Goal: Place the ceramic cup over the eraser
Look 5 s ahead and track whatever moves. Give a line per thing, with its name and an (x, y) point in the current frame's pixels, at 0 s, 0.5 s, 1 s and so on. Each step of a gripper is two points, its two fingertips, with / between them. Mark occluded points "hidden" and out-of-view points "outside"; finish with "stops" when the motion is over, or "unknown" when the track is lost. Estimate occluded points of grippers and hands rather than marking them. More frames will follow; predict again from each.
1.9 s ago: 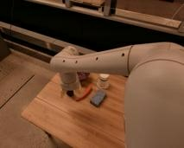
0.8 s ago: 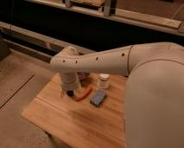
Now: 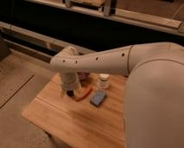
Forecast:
robot's right gripper: (64, 97)/(82, 95) (63, 93)/(82, 91) (69, 83)/(88, 83) (81, 80)/(98, 84) (91, 79)/(108, 83) (97, 77)/(114, 81) (98, 76)/(114, 80) (103, 69)/(119, 75) (102, 71)/(117, 76) (99, 72)/(114, 76) (99, 75)/(113, 79)

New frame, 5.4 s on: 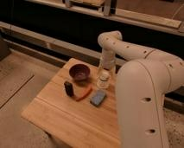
white ceramic cup: (103, 80) (104, 78) (104, 75) (105, 71) (105, 64) (99, 59) (88, 58) (80, 61) (72, 64) (66, 68) (65, 72)
robot's right gripper: (100, 76)/(113, 79) (104, 77)/(107, 77) (105, 74)/(106, 74) (107, 68)/(108, 69) (107, 62)/(109, 62) (99, 55)/(100, 56) (88, 56)/(89, 56) (82, 57)/(83, 57) (74, 59)/(75, 59) (65, 65)/(67, 65) (66, 68)/(67, 68)

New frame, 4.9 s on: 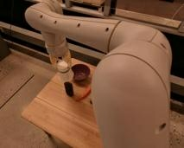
white ceramic cup: (65, 71) (67, 73) (68, 74) (67, 75) (66, 75) (66, 75) (66, 75) (66, 75) (65, 75) (66, 76) (67, 77)
robot's right gripper: (65, 67)/(67, 67) (68, 70)/(69, 70) (69, 70)/(71, 70) (68, 71)/(70, 71) (66, 72)/(67, 72) (66, 71)/(67, 71) (66, 71)/(67, 71) (66, 71)/(67, 71) (65, 71)/(67, 71) (66, 72)/(67, 72) (68, 73)/(69, 73)

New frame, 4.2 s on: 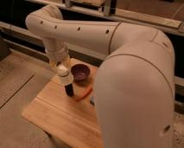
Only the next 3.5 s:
white ceramic cup: (65, 75) (66, 76) (67, 78) (68, 79) (67, 81) (66, 83) (67, 85) (68, 86)
robot's right gripper: (65, 71)/(66, 71) (67, 73)/(69, 73) (68, 73)/(69, 73) (69, 75)/(70, 75) (69, 78)/(70, 78) (66, 80)/(67, 80) (68, 81)/(69, 81) (68, 83)/(69, 83)

